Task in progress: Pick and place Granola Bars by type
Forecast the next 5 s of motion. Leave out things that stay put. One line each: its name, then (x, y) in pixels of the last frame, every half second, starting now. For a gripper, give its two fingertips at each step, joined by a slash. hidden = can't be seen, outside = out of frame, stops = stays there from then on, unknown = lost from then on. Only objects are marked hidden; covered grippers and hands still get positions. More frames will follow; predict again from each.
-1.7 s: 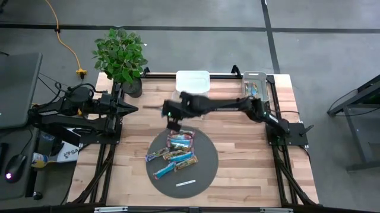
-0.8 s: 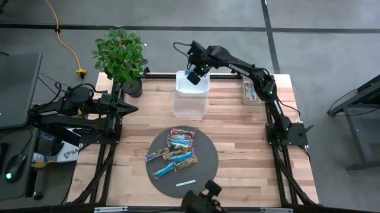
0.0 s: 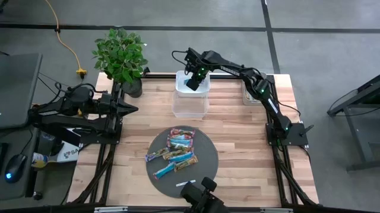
robot's right gripper: (196, 81)/(196, 80) (197, 80)/(197, 79) (195, 82)/(197, 79) (186, 95)/(185, 93) (183, 132)/(182, 129) (166, 151)/(164, 147) (158, 154)/(157, 150) (159, 153)/(158, 150) (156, 159)/(154, 153) (156, 156)/(154, 147) (158, 156)/(156, 148)

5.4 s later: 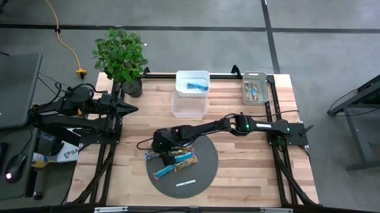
purple-ended granola bar: (157, 153) (157, 152) (156, 153) (151, 157) (147, 160) (151, 147) (166, 107) (182, 67) (190, 67) (197, 78) (196, 80)
robot's right gripper: (159, 156)/(157, 147) (159, 154)/(158, 149) (158, 154)/(158, 152) (151, 156)/(151, 154) (153, 166)/(152, 164) (148, 150)/(146, 148) (150, 90)/(150, 88) (183, 65)/(184, 63) (197, 67)/(198, 66) (201, 83)/(202, 82) (194, 78)/(195, 77)

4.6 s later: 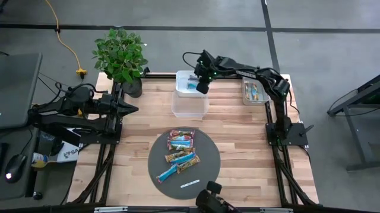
purple-ended granola bar: (198, 80) (196, 80) (194, 81) (192, 86) (191, 90) stops
robot's right gripper: (199, 82)/(200, 81) (194, 80)/(194, 79) (194, 82)/(195, 80) (193, 82)/(194, 80) (186, 90)/(187, 83) (180, 123)/(179, 114) (184, 149)/(183, 140) (181, 153)/(180, 144) (177, 159)/(175, 150) (186, 165)/(184, 157) (186, 163)/(184, 157)

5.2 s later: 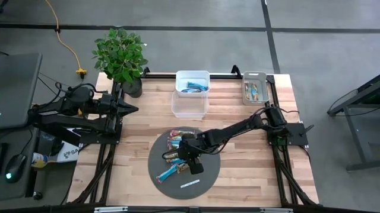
blue granola bar: (183, 159) (183, 159) (183, 159) (183, 159) (183, 159) (181, 160) (178, 162) (167, 155) (173, 145) (188, 135) (200, 119)
robot's right gripper: (185, 163)/(183, 156) (183, 164)/(181, 157) (183, 164)/(182, 158) (183, 163)/(181, 157) (182, 161)/(182, 157) (183, 162)/(182, 159) (177, 163)/(176, 162) (165, 158)/(165, 156) (172, 146)/(172, 145) (196, 134)/(196, 134) (201, 124)/(201, 123)

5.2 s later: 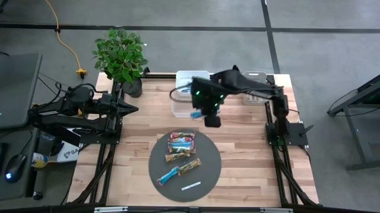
blue granola bar: (205, 112) (197, 85) (194, 57) (191, 50) (189, 66) (194, 77) (198, 85) (198, 85) (198, 85) hidden hidden
robot's right gripper: (204, 115)/(204, 114) (195, 87)/(195, 86) (192, 59)/(192, 59) (189, 51)/(190, 51) (187, 68)/(187, 67) (193, 77)/(193, 76) (197, 85)/(198, 84) (196, 87)/(197, 83) (190, 80)/(191, 73) (186, 93)/(185, 85) (193, 142)/(188, 134)

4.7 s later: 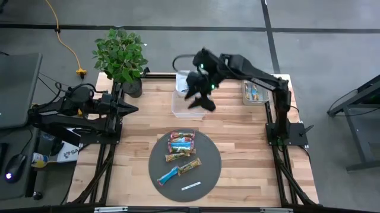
robot's right gripper: (188, 109)/(185, 101) (197, 158)/(191, 147) (195, 181)/(190, 171) (189, 183)/(186, 173) (188, 170)/(185, 161) (195, 170)/(192, 161) (199, 170)/(196, 162) (192, 169)/(190, 160) (189, 168)/(187, 159) (181, 162)/(179, 153) (179, 161)/(177, 152)

